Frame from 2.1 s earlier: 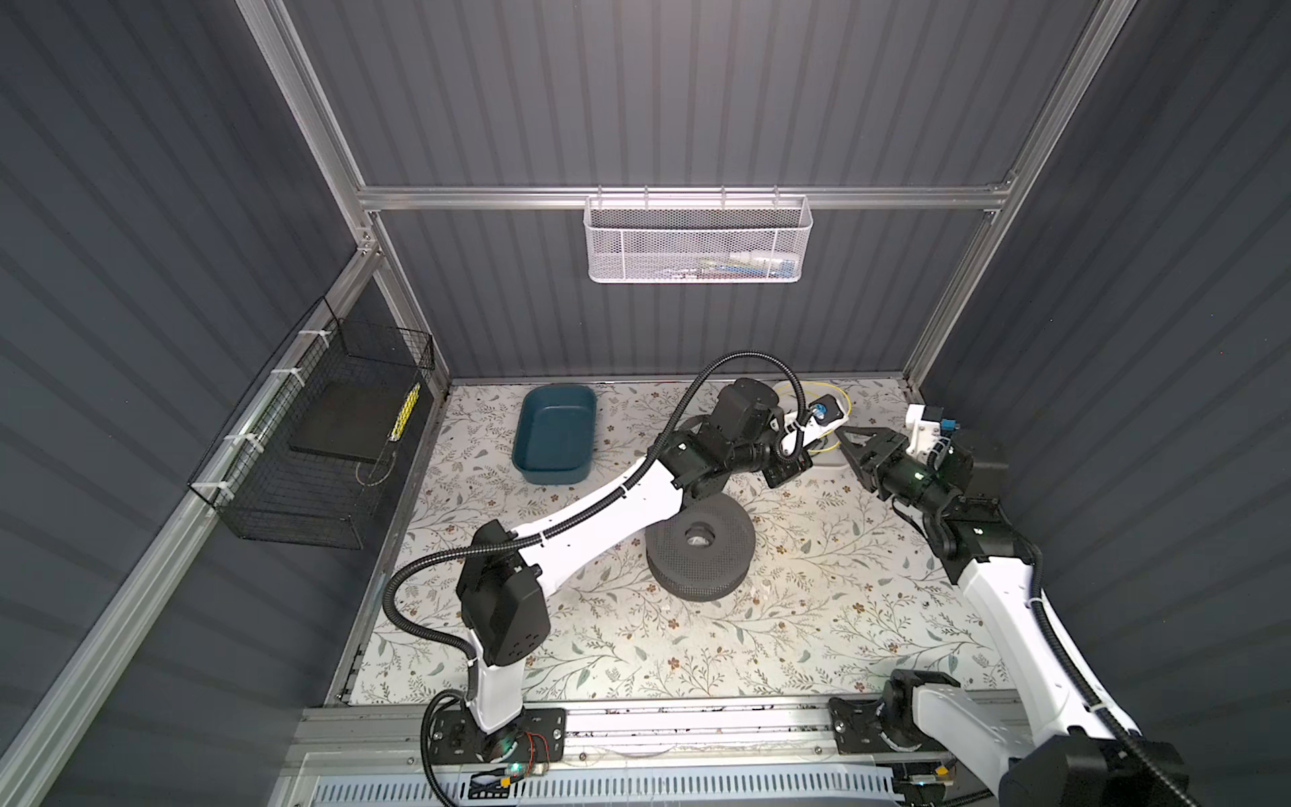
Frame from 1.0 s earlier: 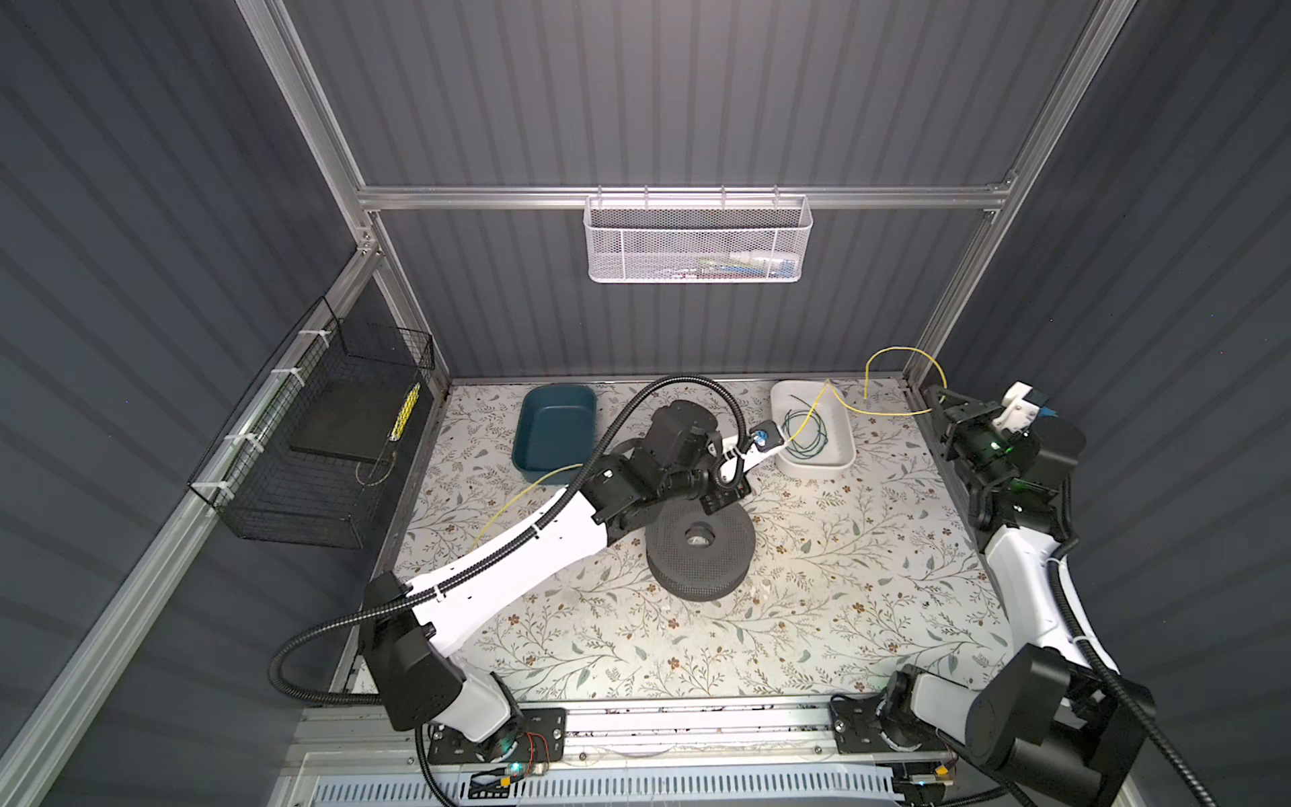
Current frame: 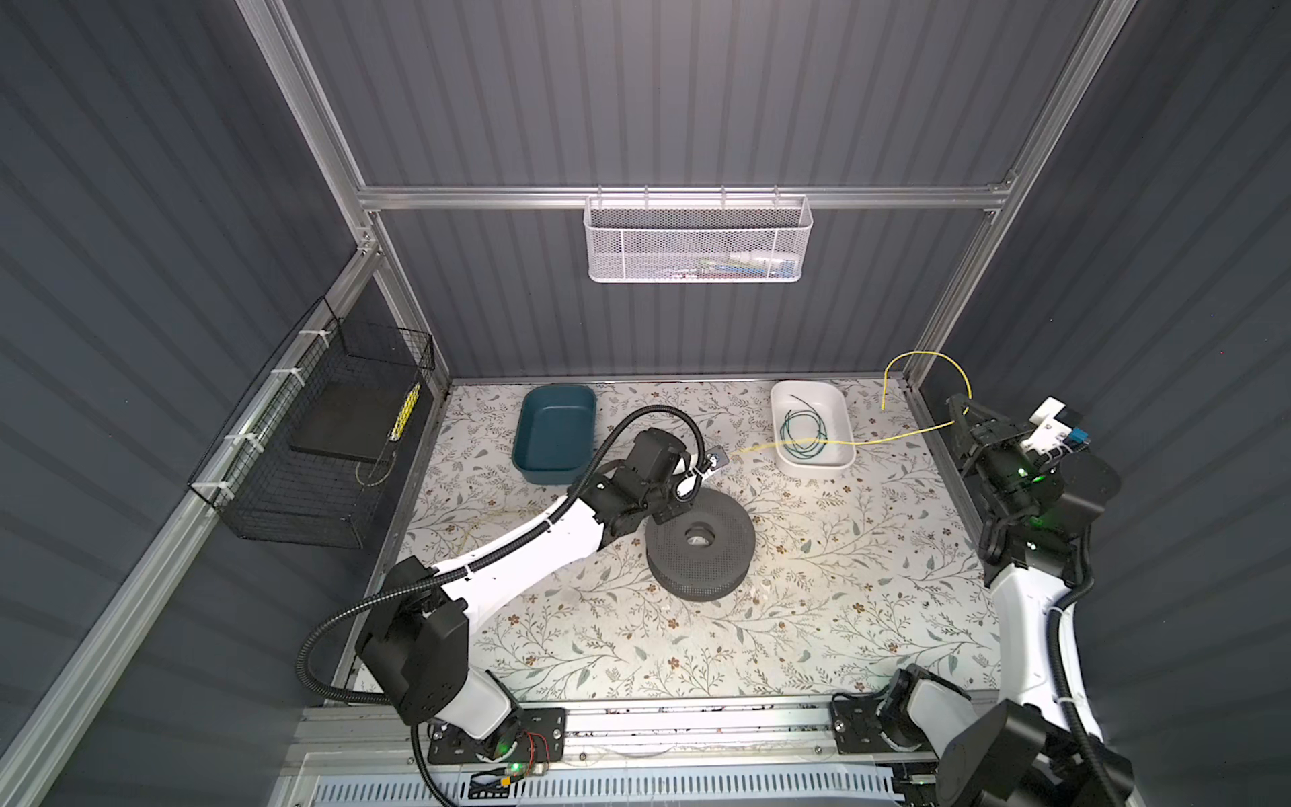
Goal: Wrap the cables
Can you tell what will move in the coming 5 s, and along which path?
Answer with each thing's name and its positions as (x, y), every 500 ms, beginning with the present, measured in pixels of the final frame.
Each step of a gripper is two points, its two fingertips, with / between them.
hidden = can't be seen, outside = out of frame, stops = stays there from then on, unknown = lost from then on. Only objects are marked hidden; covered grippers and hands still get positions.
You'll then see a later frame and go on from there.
yellow cable: (758, 446) (761, 449) (759, 454) (713, 475) (670, 494) (650, 496) (638, 486) (621, 482) (614, 480) (612, 486) (613, 497)
robot's left gripper: (678, 474)/(680, 478) (652, 418)/(680, 458) (802, 415)/(818, 449) (838, 435)/(845, 456) (843, 450)/(843, 451) (819, 481)/(819, 482) (792, 486)/(793, 487) (762, 493)/(762, 494) (761, 499)/(761, 500) (752, 498)/(752, 499) (747, 494)/(747, 495)
robot's right gripper: (952, 401)/(952, 401) (932, 404)/(932, 404) (892, 401)/(892, 401) (868, 415)/(868, 415) (862, 416)/(862, 417) (831, 402)/(830, 405) (828, 409)/(827, 412) (790, 402)/(813, 401) (756, 438)/(778, 427) (808, 403)/(812, 402) (855, 404)/(856, 404)

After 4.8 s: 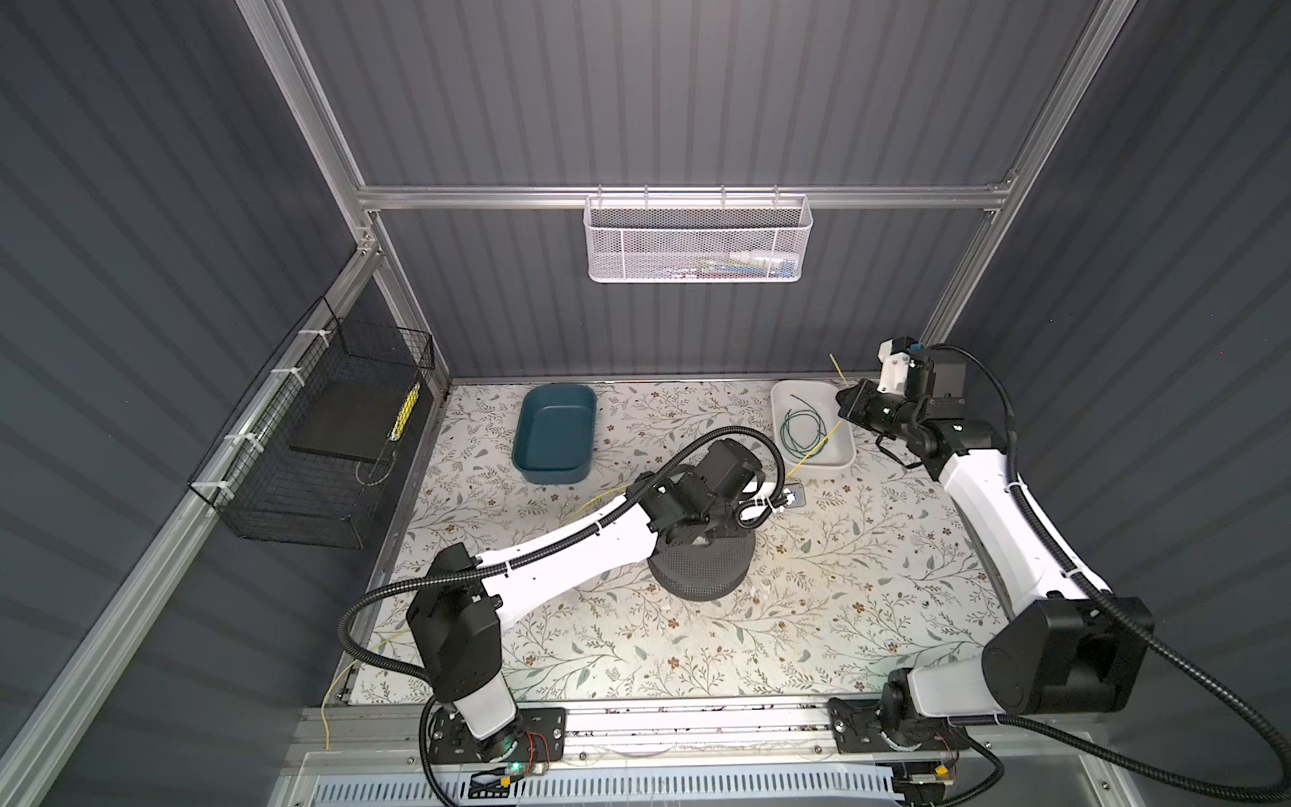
yellow cable: (609, 494) (619, 502) (627, 506) (630, 494) (652, 482) (670, 468) (692, 437) (714, 431) (729, 421) (740, 412) (747, 404)
robot's left gripper: (747, 496)/(747, 497) (754, 498)/(754, 499) (765, 496)/(766, 497) (780, 468)/(781, 469) (801, 469)/(802, 470) (782, 442)/(799, 489) (593, 480)/(650, 502) (588, 550)/(610, 554) (624, 552)/(628, 554) (649, 516)/(650, 517) (706, 472)/(707, 473)
robot's right gripper: (841, 393)/(841, 393) (876, 419)/(876, 419) (892, 420)/(892, 420) (884, 416)/(884, 432) (813, 445)/(815, 451) (824, 440)/(824, 440) (840, 419)/(840, 419) (848, 418)/(848, 418) (873, 427)/(873, 427) (883, 436)/(884, 438) (885, 445)/(888, 470)

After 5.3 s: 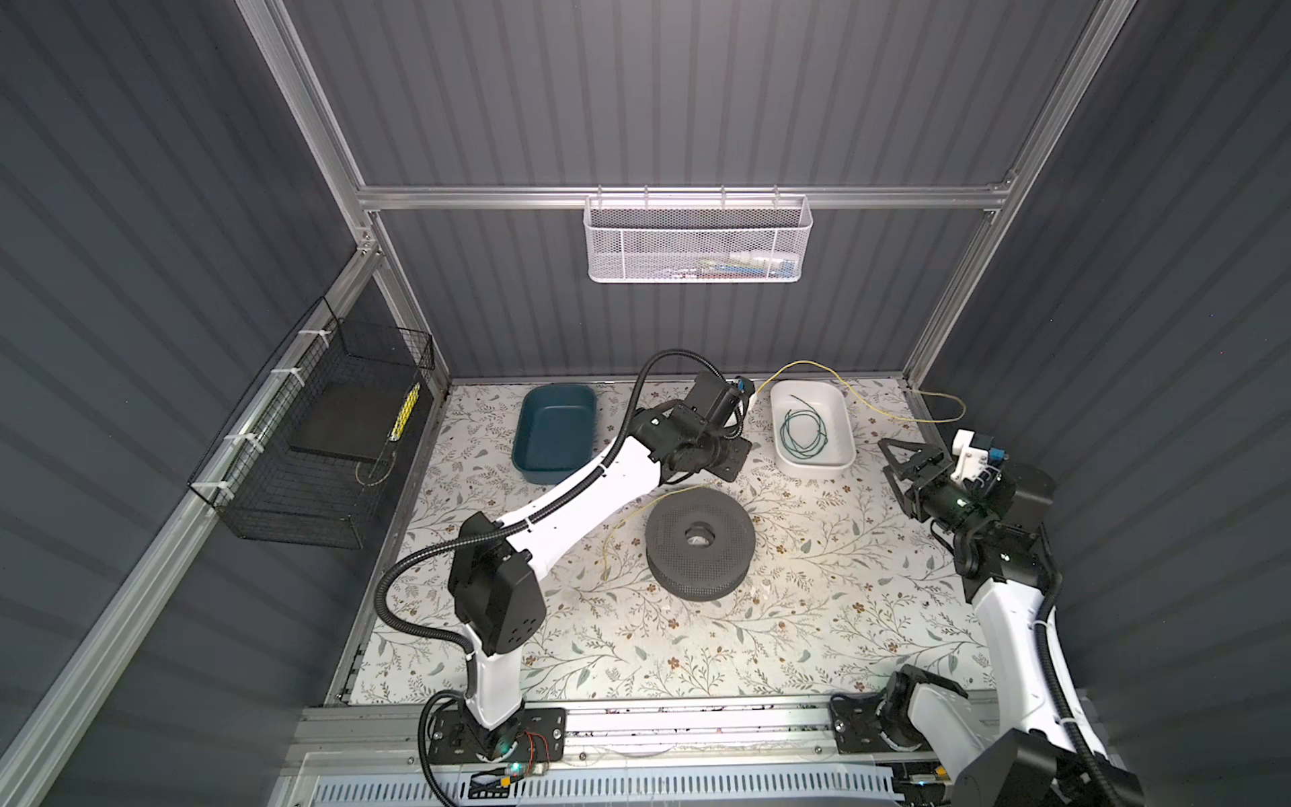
yellow cable: (754, 399) (750, 375) (685, 318) (696, 314) (741, 310) (777, 287) (772, 293) (756, 333) (783, 349) (827, 327) (849, 365)
robot's left gripper: (735, 453)/(736, 453) (718, 430)/(719, 431) (650, 395)/(651, 396) (663, 397)/(664, 398) (713, 401)/(714, 401) (718, 399)/(719, 399) (719, 397)/(720, 397) (703, 390)/(737, 401) (626, 455)/(664, 468) (648, 522)/(657, 526) (664, 512)/(665, 512)
robot's right gripper: (880, 444)/(886, 465) (869, 433)/(866, 455) (878, 441)/(882, 471) (781, 445)/(797, 447) (701, 458)/(722, 448) (703, 438)/(717, 432) (705, 432)/(709, 430) (713, 428)/(714, 428) (746, 430)/(747, 430) (768, 431)/(769, 430) (767, 441)/(789, 435)

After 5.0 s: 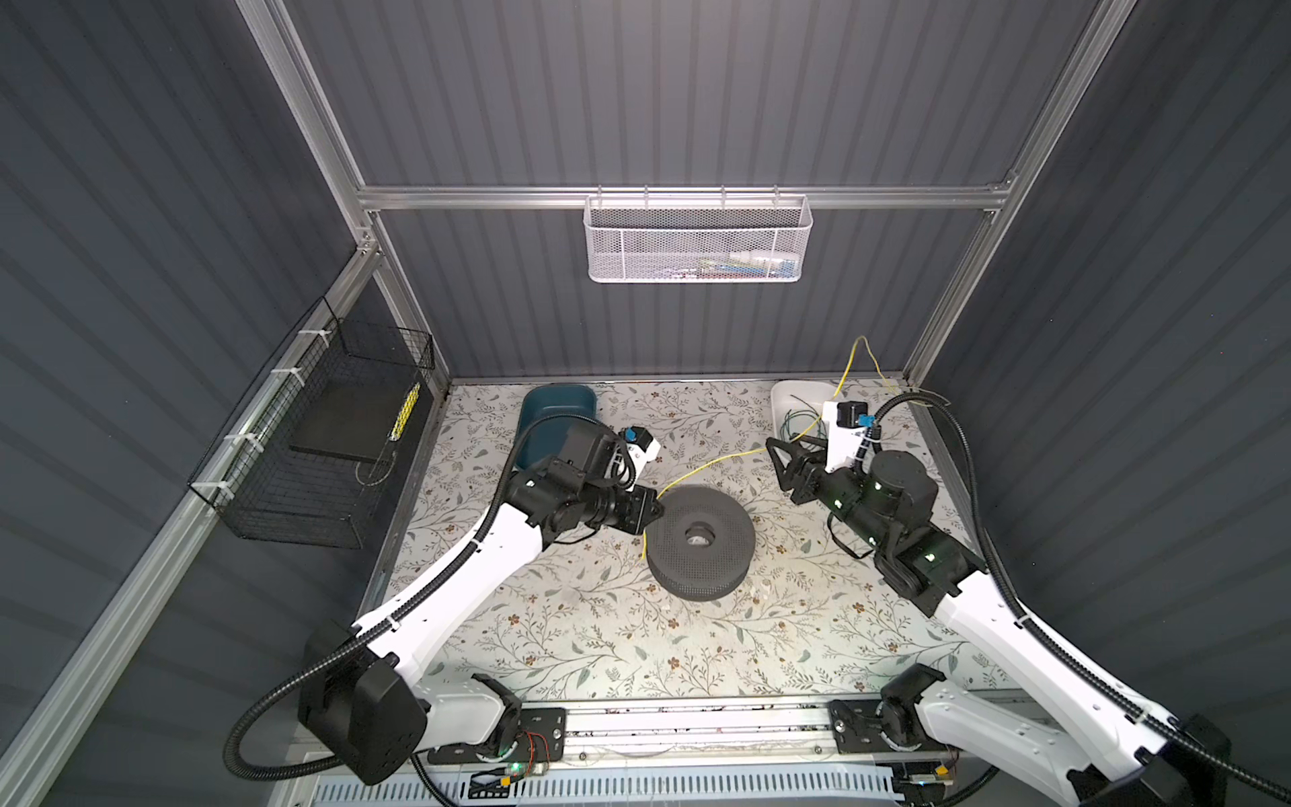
yellow cable: (849, 365) (903, 517) (924, 518) (928, 521) (938, 529) (942, 537) (947, 548) (955, 560) (964, 562) stops
robot's left gripper: (664, 512)/(665, 512) (719, 490)/(720, 491) (735, 476)/(735, 477) (740, 489)/(741, 489) (724, 499)/(737, 511) (727, 518)/(727, 518) (724, 514)/(725, 515) (724, 515)/(724, 516) (633, 498)/(667, 502) (648, 530)/(666, 525) (667, 529)/(669, 528)
robot's right gripper: (767, 441)/(789, 435) (744, 470)/(759, 471) (728, 463)/(736, 469) (725, 454)/(726, 456) (731, 452)/(731, 452) (733, 448)/(733, 448) (727, 458)/(730, 461) (724, 464)/(724, 464) (737, 469)/(737, 469) stops

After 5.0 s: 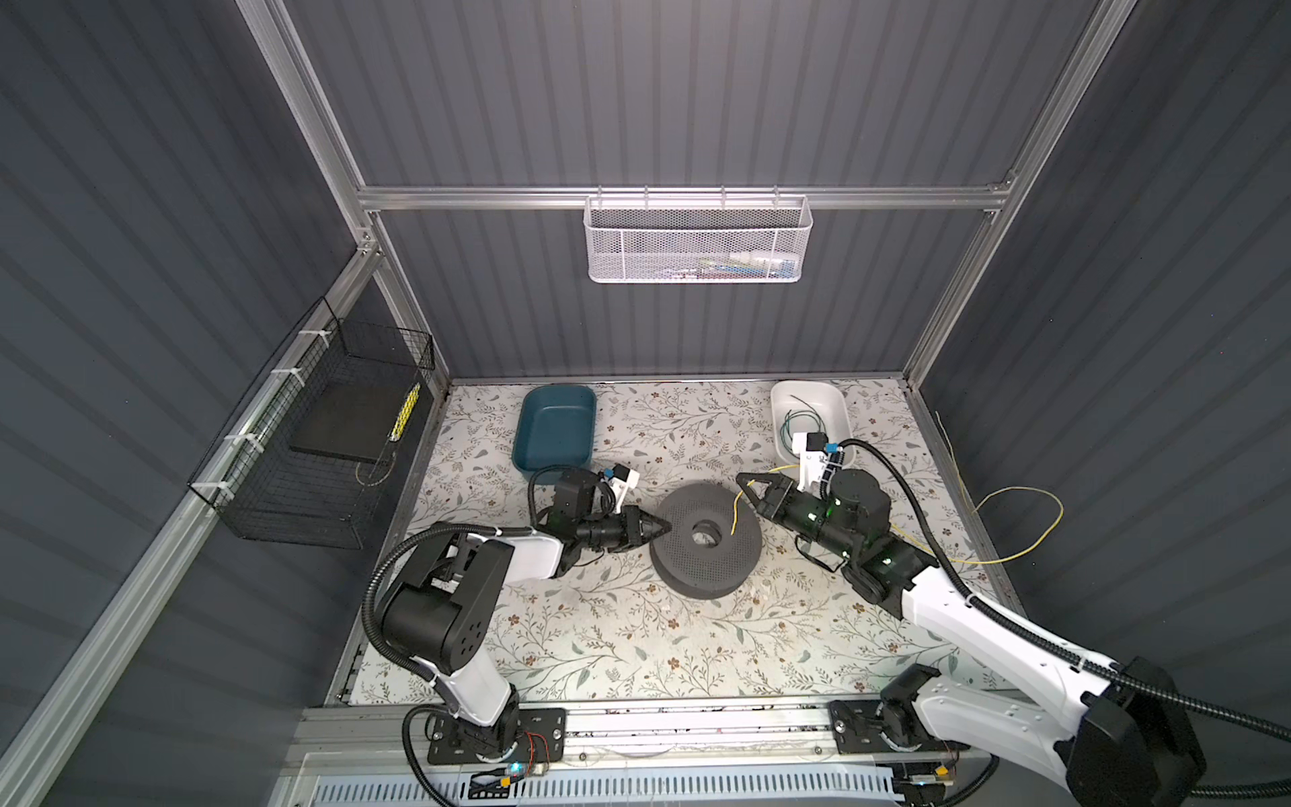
yellow cable: (968, 563) (979, 565) (988, 567) (994, 567) (978, 559) (896, 506) (836, 485) (829, 481) stops
dark grey spool: (704, 539) (685, 507) (682, 490) (682, 488) (672, 480) stops
robot's left gripper: (667, 529)/(669, 528) (678, 474)/(680, 474) (687, 476)/(689, 476) (680, 475)/(693, 477) (658, 441)/(694, 448) (624, 459)/(662, 466) (637, 452)/(668, 460) (642, 458)/(667, 463) (644, 462)/(663, 465) stops
robot's right gripper: (738, 474)/(739, 474) (747, 469)/(747, 469) (756, 466)/(756, 466) (760, 466)/(760, 466) (749, 462)/(749, 462) (690, 415)/(690, 415) (667, 430)/(668, 430) (662, 431)/(662, 432) stops

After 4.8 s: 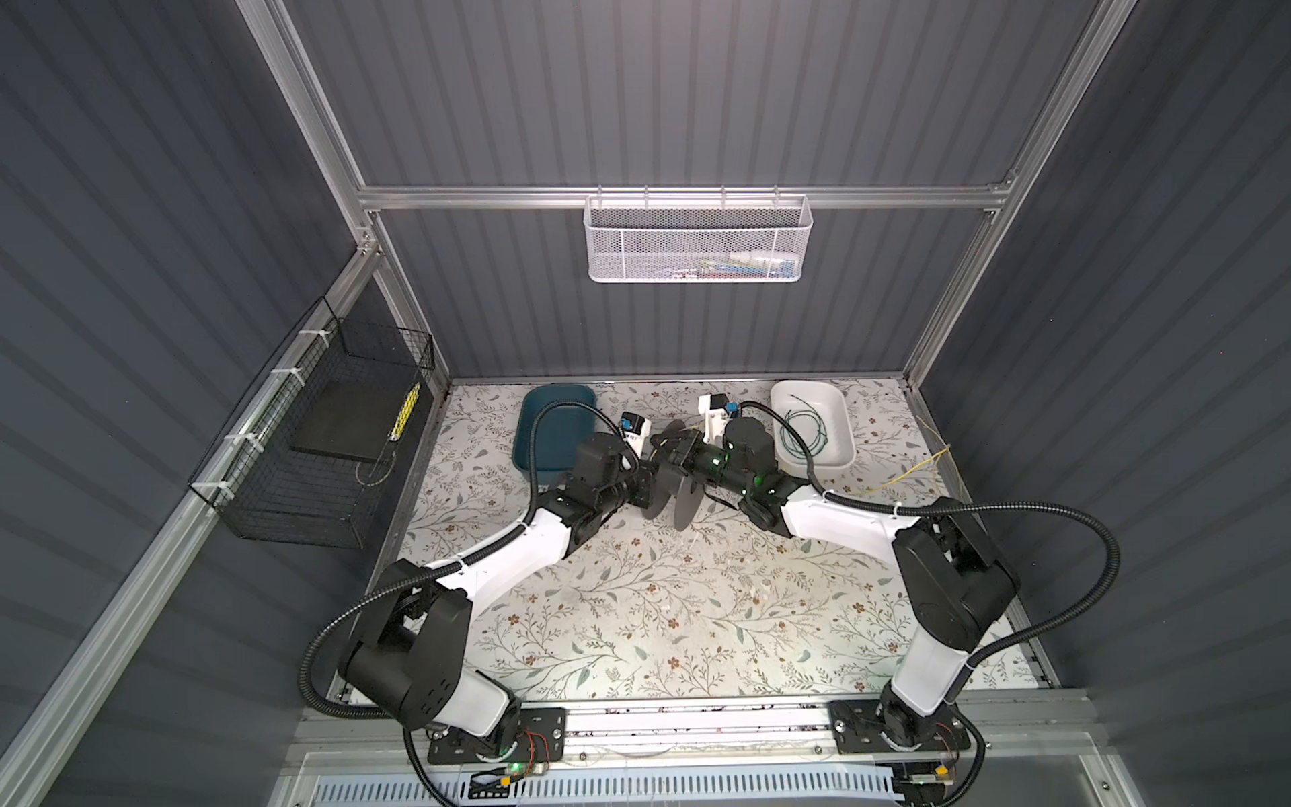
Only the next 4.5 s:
yellow cable: (819, 476) (821, 486) (799, 480) (782, 479) (773, 479) (770, 480) (768, 481) (766, 483) (765, 484) (783, 463)
dark grey spool: (674, 474) (664, 482) (635, 480) (630, 482) (626, 481) (624, 480) (623, 481) (622, 483) (621, 484) (621, 499)
robot's left gripper: (653, 466)/(656, 467) (638, 472)/(641, 472) (612, 470)/(615, 471) (605, 470)/(609, 471) (603, 470)/(606, 470) (599, 471)/(602, 472) (596, 473)/(600, 473) stops
robot's right gripper: (655, 436)/(655, 436) (670, 420)/(680, 429) (741, 441)/(754, 450) (835, 448)/(862, 462) (865, 444)/(886, 470) (889, 416)/(892, 443) (890, 412)/(887, 424) (887, 408)/(881, 421) (880, 410)/(879, 413) (906, 350)/(906, 351)

